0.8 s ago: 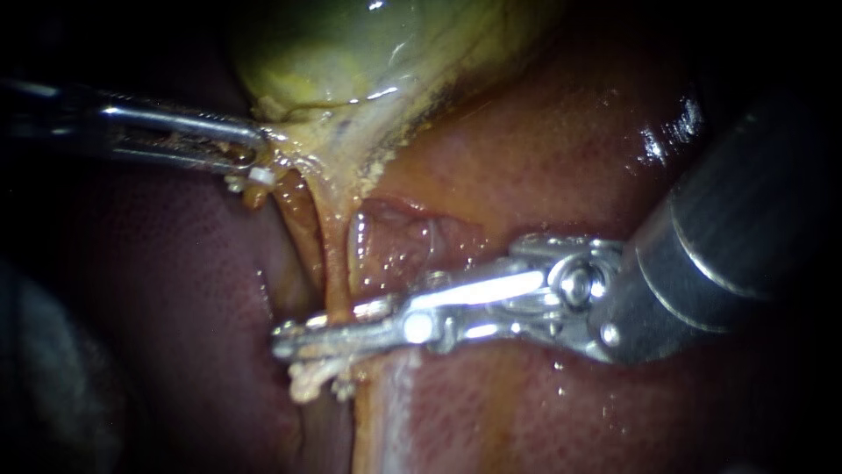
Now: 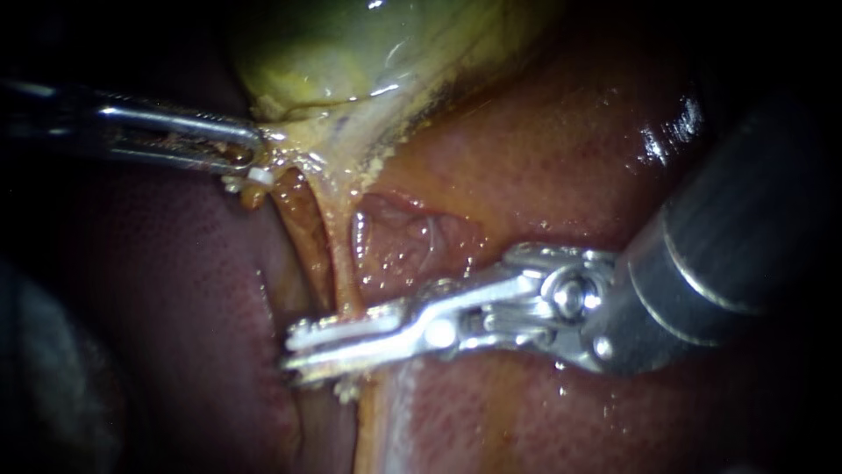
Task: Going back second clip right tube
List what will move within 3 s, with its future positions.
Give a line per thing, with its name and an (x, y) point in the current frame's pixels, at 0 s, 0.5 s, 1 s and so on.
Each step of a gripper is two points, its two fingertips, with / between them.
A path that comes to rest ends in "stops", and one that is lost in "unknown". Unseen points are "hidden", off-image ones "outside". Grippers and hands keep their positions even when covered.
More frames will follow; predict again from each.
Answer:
white surgical clip: (346, 329) (353, 311) (358, 300) (351, 306) (344, 311) (347, 319) (367, 330)
left gripper: (272, 138)/(266, 163) (271, 138)/(264, 163) (264, 140)/(258, 165) (262, 140)/(256, 165) (260, 141)/(254, 166) (273, 145)/(266, 170) (307, 157)/(299, 179)
right gripper: (287, 334)/(288, 369) (309, 300)/(292, 353) (338, 266)/(329, 344) (402, 255)/(396, 339) (466, 244)/(463, 334) (506, 236)/(506, 329) (510, 233)/(510, 327)

